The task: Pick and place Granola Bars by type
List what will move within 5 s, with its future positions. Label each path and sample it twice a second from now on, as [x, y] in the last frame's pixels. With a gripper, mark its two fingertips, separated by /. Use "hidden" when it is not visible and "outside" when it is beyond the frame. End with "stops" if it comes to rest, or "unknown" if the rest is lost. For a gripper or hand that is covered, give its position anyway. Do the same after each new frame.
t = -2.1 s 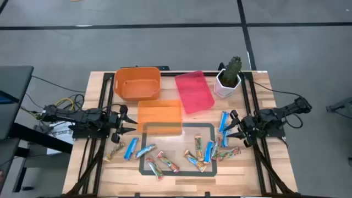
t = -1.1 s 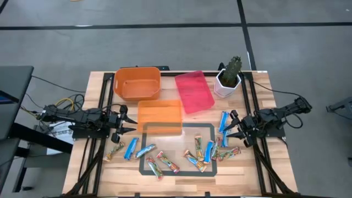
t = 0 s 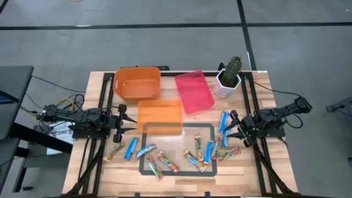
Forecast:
robot's left gripper: [138, 123]/[137, 129] [138, 126]/[136, 129] [138, 125]/[137, 126] [138, 116]/[137, 118] [146, 107]/[147, 111] [154, 110]/[155, 115] [150, 128]/[151, 133] [150, 141]/[151, 146] [146, 144]/[148, 148] [144, 149]/[147, 153] [143, 147]/[147, 154]

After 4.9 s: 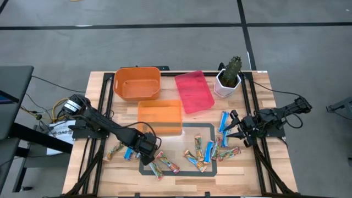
blue granola bar: [145, 150] [145, 150] [145, 151] [146, 151] [153, 149] [168, 136] [173, 124] [172, 107] [172, 105] [173, 112] [175, 116]
robot's left gripper: [143, 148]/[147, 154] [143, 147]/[147, 153] [144, 148]/[147, 153] [145, 151]/[146, 152] [155, 151]/[156, 152] [175, 134]/[176, 135] [176, 125]/[176, 126] [175, 105]/[176, 105] [174, 105]/[175, 106] [175, 114]/[176, 114] [175, 115]/[177, 116]

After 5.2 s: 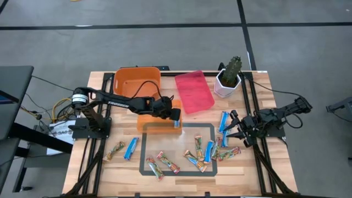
green and yellow granola bar: [114, 151] [114, 151] [114, 151] [114, 151] [114, 151] [114, 151] [114, 151] [114, 151] [114, 152] [115, 152] [121, 149]
robot's left gripper: [174, 115]/[178, 116] [180, 117]/[184, 119] [181, 123]/[183, 127] [176, 130]/[177, 134] [151, 147]/[154, 151] [124, 152]/[128, 156] [116, 146]/[120, 150] [112, 145]/[116, 149] [110, 148]/[114, 152] [113, 148]/[117, 152] [117, 150]/[118, 151]

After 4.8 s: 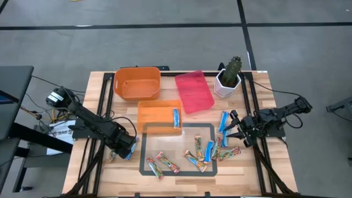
green and yellow granola bar: [116, 152] [128, 144] [140, 135] [146, 125] [158, 118] [167, 115] [169, 116] [169, 117] stops
robot's left gripper: [115, 149]/[117, 151] [127, 149]/[128, 150] [143, 136]/[144, 137] [149, 122]/[150, 123] [157, 114]/[159, 115] [171, 115]/[172, 116] [170, 114]/[171, 115] [170, 116]/[171, 117] [169, 116]/[172, 118] [170, 116]/[173, 118] [169, 126]/[171, 130]

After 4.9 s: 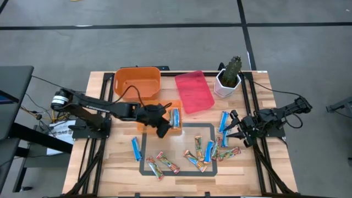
blue granola bar: [136, 149] [136, 149] [136, 149] [136, 149] [136, 149] [136, 149] [136, 149] [136, 149] [135, 149] [137, 148] [145, 137]
robot's left gripper: [170, 123]/[172, 126] [166, 141]/[167, 146] [155, 149]/[158, 152] [131, 153]/[135, 155] [131, 145]/[135, 147] [130, 146]/[138, 148] [133, 149]/[141, 151] [135, 151]/[140, 153] [136, 153]/[138, 153] [138, 152]/[139, 152] [148, 141]/[149, 141]

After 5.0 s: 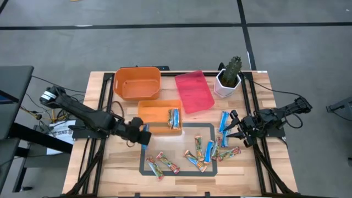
blue granola bar: [145, 137] [150, 122] [151, 103] [145, 85] [133, 76] [132, 78] [131, 81] [130, 84] [130, 86] stops
robot's left gripper: [148, 141]/[149, 141] [155, 128]/[155, 128] [158, 108]/[159, 108] [149, 84]/[150, 85] [135, 74]/[136, 74] [126, 70]/[127, 71] [127, 74]/[128, 75] [130, 85]/[131, 85] [131, 89]/[132, 89] [130, 89]/[132, 89] [132, 84]/[135, 85]

